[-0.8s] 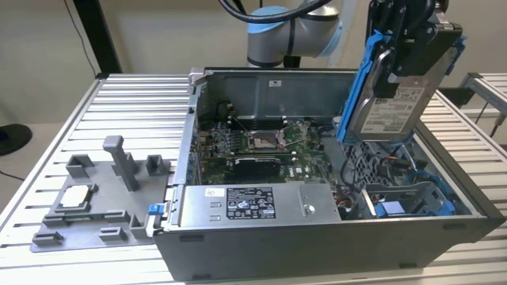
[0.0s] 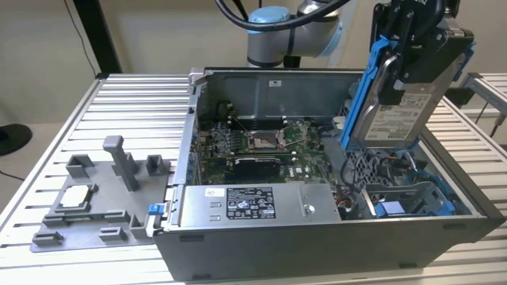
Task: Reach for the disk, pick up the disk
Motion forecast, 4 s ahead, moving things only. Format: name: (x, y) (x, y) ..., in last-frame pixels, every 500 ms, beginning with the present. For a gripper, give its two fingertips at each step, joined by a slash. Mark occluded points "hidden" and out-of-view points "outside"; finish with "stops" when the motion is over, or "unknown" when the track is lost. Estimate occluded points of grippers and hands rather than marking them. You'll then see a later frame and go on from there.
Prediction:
hard disk in blue caddy: (404, 95) (405, 95) (406, 97) (410, 101) (415, 105) (419, 107) (423, 110) (431, 113) (439, 115)
gripper: (394, 98)/(394, 98) (394, 99)/(394, 99) (395, 99)/(395, 99) (398, 103)/(398, 103) (402, 107)/(402, 107) (406, 110)/(406, 110) (410, 113)/(410, 113) (415, 116)/(415, 116) (426, 117)/(426, 117)

